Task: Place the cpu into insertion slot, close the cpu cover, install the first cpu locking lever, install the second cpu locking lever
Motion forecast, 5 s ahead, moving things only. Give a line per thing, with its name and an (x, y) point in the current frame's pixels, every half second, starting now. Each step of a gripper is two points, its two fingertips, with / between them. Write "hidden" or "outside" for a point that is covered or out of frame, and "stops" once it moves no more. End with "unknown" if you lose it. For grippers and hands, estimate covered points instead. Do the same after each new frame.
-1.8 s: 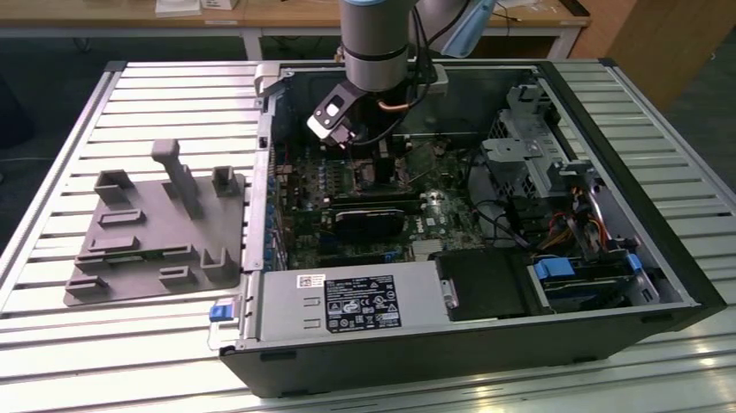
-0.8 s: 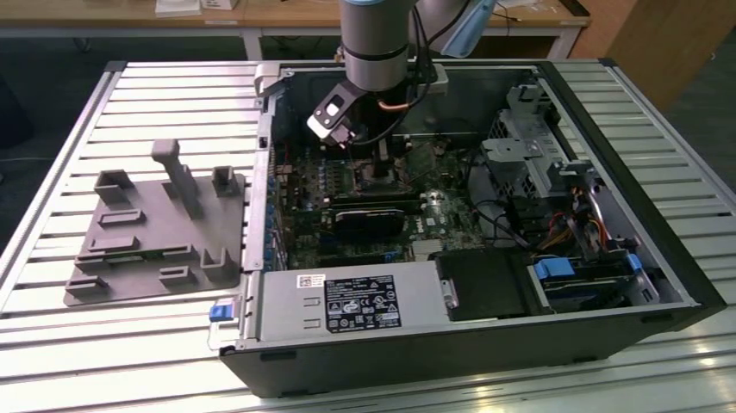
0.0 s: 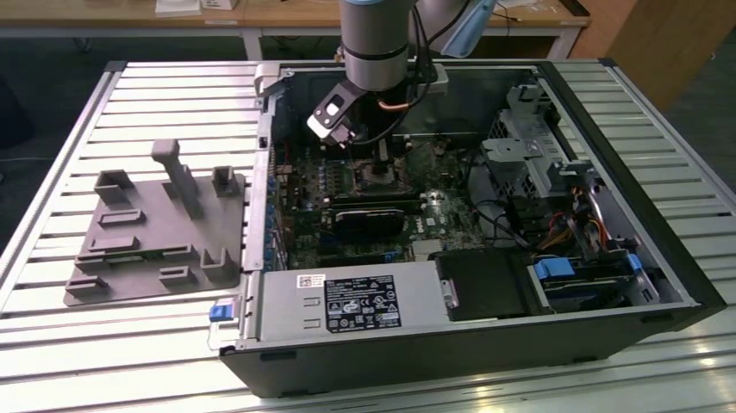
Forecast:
gripper: (380, 176)/(380, 176) (380, 176)/(380, 176) (380, 176)/(380, 176) (380, 174)/(380, 173) (381, 171)/(381, 170) (381, 167)/(381, 167) (381, 165)/(381, 165) stops

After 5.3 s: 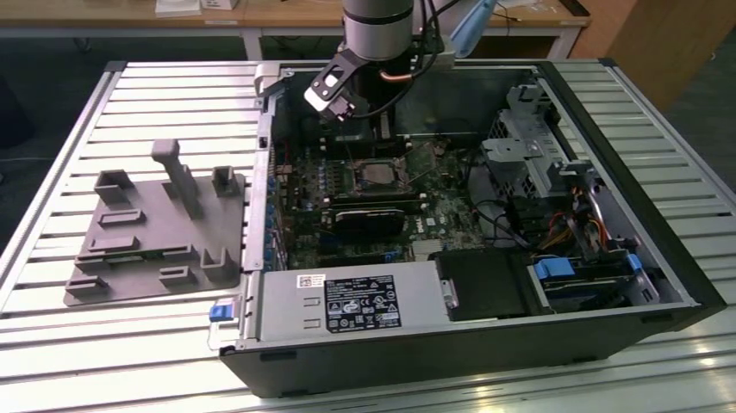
gripper: (382, 160)/(382, 160) (382, 160)/(382, 160) (382, 160)/(382, 160) (382, 157)/(382, 156) (383, 155)/(383, 154) (384, 155)/(384, 154) (391, 154)/(391, 154) (400, 154)/(400, 154) (410, 153)/(410, 153) (420, 153)/(420, 153) (430, 153)/(430, 152)

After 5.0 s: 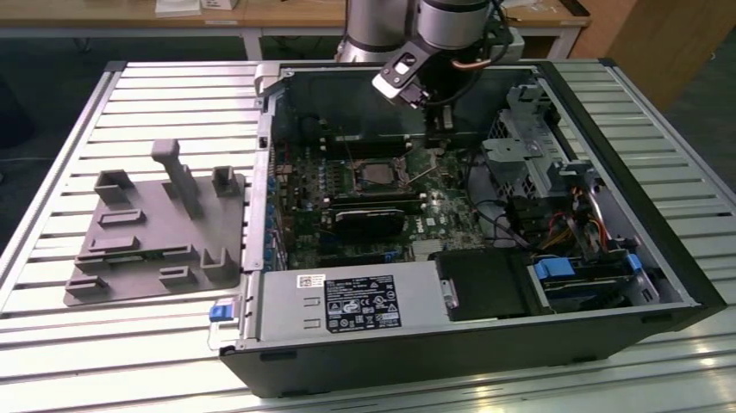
gripper: (430, 153)/(430, 152) (438, 152)/(438, 152) (445, 153)/(445, 152) (446, 155)/(446, 155) (445, 159)/(445, 159) (443, 162)/(443, 162) (443, 163)/(443, 163) (440, 163)/(440, 163) (432, 163)/(432, 163) stops

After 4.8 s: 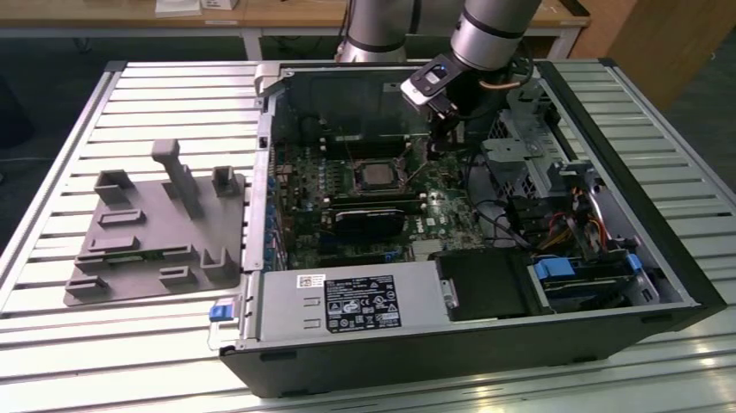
metal CPU socket cover: (415, 159) (412, 159) (409, 158) (407, 157) (401, 157) (392, 160) (387, 165) (382, 170) stops
gripper: (428, 163)/(428, 163) (426, 164)/(426, 163) (420, 164)/(420, 164) (414, 164)/(414, 164) (409, 165)/(409, 164) (404, 165)/(404, 165) (401, 165)/(401, 165) (397, 166)/(397, 165) (393, 166)/(393, 166) stops

